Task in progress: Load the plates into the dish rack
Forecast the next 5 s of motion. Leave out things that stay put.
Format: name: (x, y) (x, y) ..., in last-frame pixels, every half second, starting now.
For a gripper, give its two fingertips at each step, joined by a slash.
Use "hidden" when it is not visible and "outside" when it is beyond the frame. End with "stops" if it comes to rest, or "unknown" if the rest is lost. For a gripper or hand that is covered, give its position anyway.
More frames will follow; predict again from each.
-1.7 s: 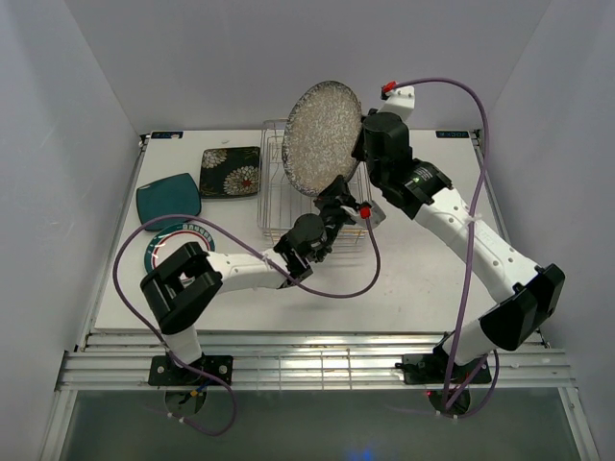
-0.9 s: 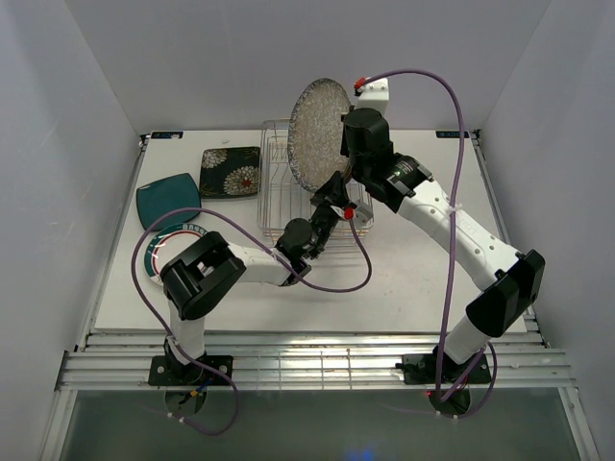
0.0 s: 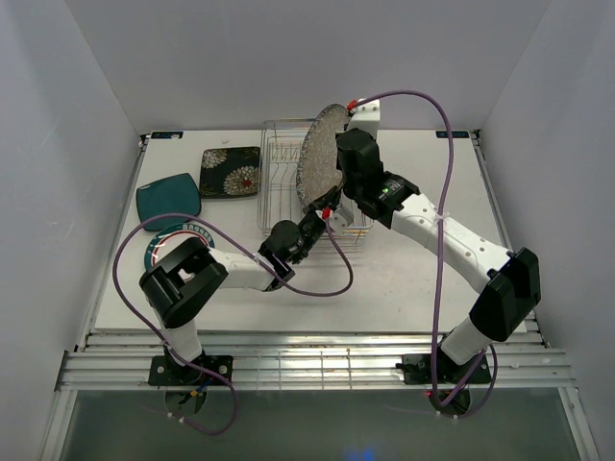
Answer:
large speckled round plate: (323, 158) (322, 151) (318, 151) stops
robot's left gripper: (339, 188)/(341, 190) (341, 180)/(343, 182) (337, 176)/(338, 178) (333, 170)/(335, 172) (329, 167)/(331, 168) (326, 167)/(328, 168) (323, 170)/(325, 171) (325, 167)/(327, 168) (326, 161)/(333, 166) (318, 161)/(341, 179) (301, 158)/(328, 180)
robot's right gripper: (350, 142)/(350, 142) (350, 132)/(351, 132) (344, 127)/(344, 127) (341, 120)/(341, 120) (337, 118)/(337, 118) (332, 118)/(332, 118) (328, 122)/(328, 122) (329, 119)/(329, 119) (331, 115)/(331, 115) (332, 111)/(332, 111) (335, 108)/(335, 108)

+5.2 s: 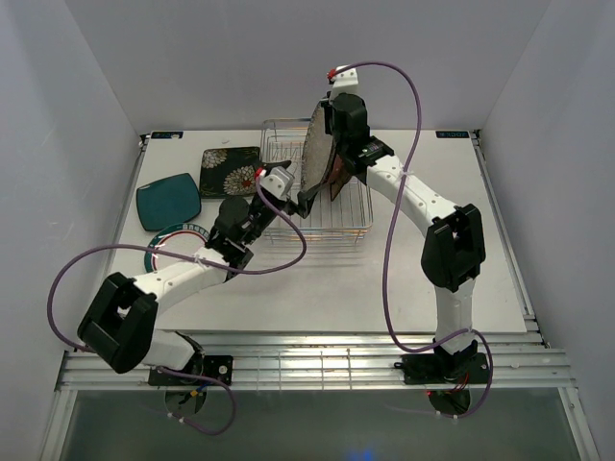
robot's left gripper: (291, 161)/(319, 182) (244, 144)/(274, 153) (242, 177)/(267, 179) (244, 181)/(269, 183) (244, 181)/(269, 183) (244, 183)/(269, 186) (242, 183)/(268, 186) (244, 185)/(269, 189) (247, 185)/(268, 189) (256, 188)/(266, 190) (261, 188)/(266, 190)
robot's right gripper: (335, 108)/(335, 108) (335, 108)/(336, 108) (336, 110)/(337, 110) (335, 109)/(339, 108) (333, 102)/(341, 101) (342, 129)/(358, 128) (366, 182)/(383, 182) (371, 218)/(390, 218) (367, 213)/(377, 214) (367, 212)/(374, 213) (370, 211)/(370, 211)

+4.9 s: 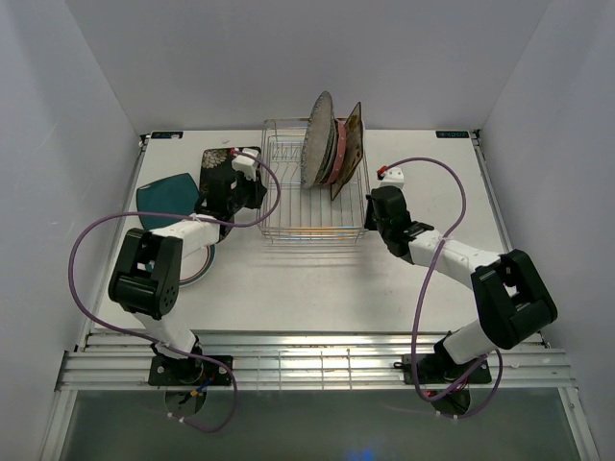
robot's left gripper: (261, 188)/(266, 190) (263, 190)/(268, 192) (263, 191)/(271, 194) (261, 187)/(281, 198) (247, 173)/(272, 185) (213, 172)/(239, 172) (211, 181)/(237, 182) (211, 189)/(234, 208) (210, 191)/(227, 215) (217, 193)/(228, 217) (218, 189)/(228, 213)
robot's right gripper: (370, 211)/(370, 211) (373, 215)/(373, 215) (374, 214)/(377, 214) (376, 207)/(389, 208) (378, 206)/(398, 208) (383, 209)/(406, 212) stops

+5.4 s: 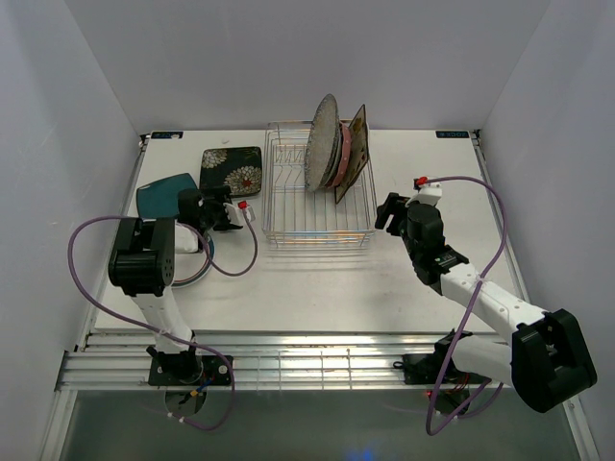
black floral square plate: (231, 172) (231, 172) (231, 172) (229, 172) (226, 171) (220, 166) (207, 148) (203, 131) (207, 126) (230, 118) (263, 128)
robot's left gripper: (223, 187)/(231, 210) (226, 180)/(234, 203) (227, 181)/(233, 197) (230, 192)/(230, 193) (229, 193)/(230, 194) (226, 187)/(227, 189) (210, 165)/(211, 166) (209, 145)/(211, 146) (211, 121)/(213, 122) (230, 99)/(232, 99) (269, 108)/(270, 108)

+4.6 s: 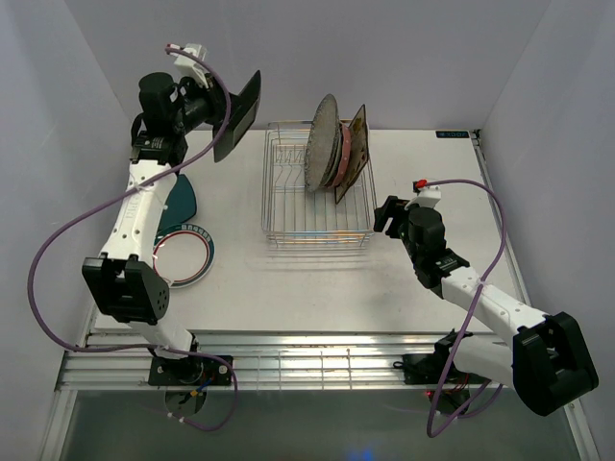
black floral square plate: (237, 116) (269, 130) (278, 131) (288, 139) (295, 139) (304, 143) (302, 143) (303, 142) (309, 145) (312, 150) (312, 151)
robot's left gripper: (242, 98)/(243, 99) (277, 108)/(278, 108) (283, 107)/(284, 106) (291, 116)/(292, 115) (301, 116)/(302, 116) (313, 121)/(315, 121) (305, 118)/(306, 118) (312, 114)/(313, 114) (319, 116)/(320, 116) (319, 126)/(320, 125) (318, 124)/(319, 123)
robot's right gripper: (377, 209)/(400, 212) (377, 209)/(400, 212) (376, 209)/(399, 212) (371, 210)/(393, 211) (358, 211)/(379, 207) (349, 212)/(370, 206) (352, 209)/(373, 203) (353, 208)/(374, 203) (355, 210)/(376, 205) (357, 210)/(379, 205) (360, 211)/(382, 206)

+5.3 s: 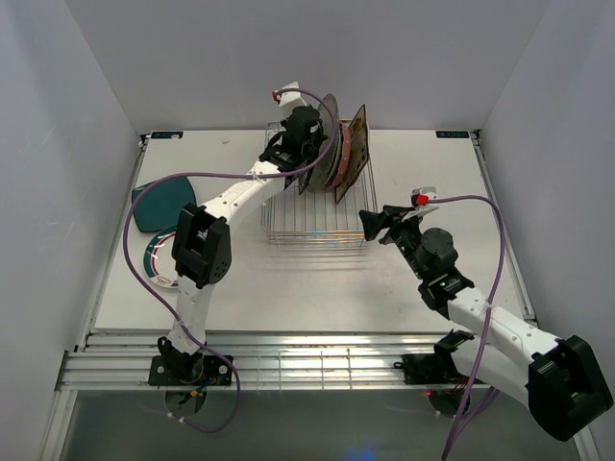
robot's left gripper: (313, 125)/(314, 125) (308, 129)/(309, 129) (310, 131)/(311, 130) (309, 125)/(315, 122) (288, 113)/(309, 106) (259, 125)/(288, 119) (224, 140)/(259, 139) (194, 167)/(226, 166) (193, 185)/(220, 188) (180, 190)/(207, 192) (183, 196)/(208, 200)

